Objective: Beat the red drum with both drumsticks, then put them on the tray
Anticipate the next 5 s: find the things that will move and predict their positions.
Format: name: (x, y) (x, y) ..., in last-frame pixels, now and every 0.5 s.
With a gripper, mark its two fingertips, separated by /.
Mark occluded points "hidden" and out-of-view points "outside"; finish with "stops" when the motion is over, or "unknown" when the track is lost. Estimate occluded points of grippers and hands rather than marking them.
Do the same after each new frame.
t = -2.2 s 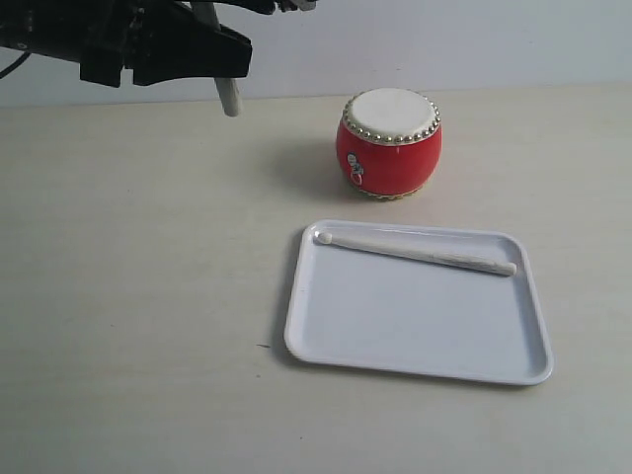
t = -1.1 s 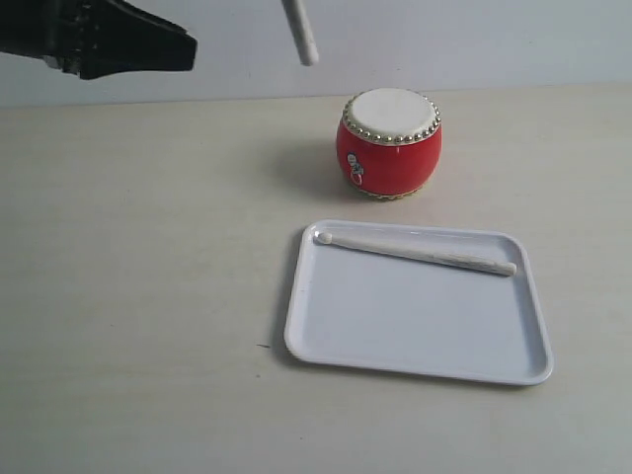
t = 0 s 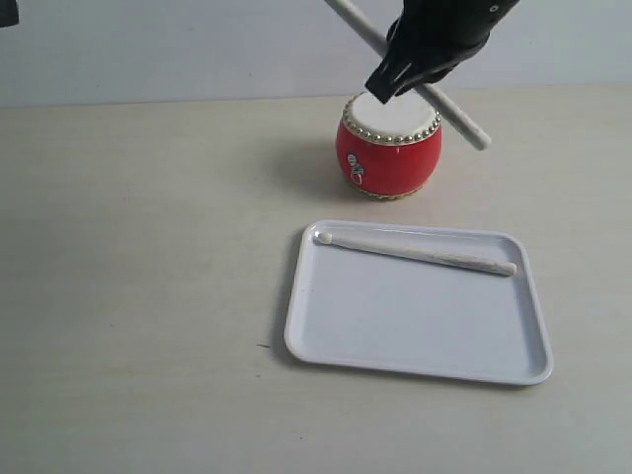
white wooden drumstick: (404, 70) (403, 169) (421, 276) (431, 302) (431, 307) (429, 310) (419, 319) (413, 324) stops
robot's left gripper: (25, 11)/(25, 11) outside outside outside outside outside outside outside outside outside outside
robot's right gripper: (388, 88)/(399, 77) (399, 228)/(402, 212) (429, 299)/(430, 284) (442, 324)/(441, 309) (443, 331)/(442, 317) (443, 331)/(442, 317) (445, 337)/(444, 306) (401, 195)/(402, 195) (412, 61)/(412, 60) outside outside

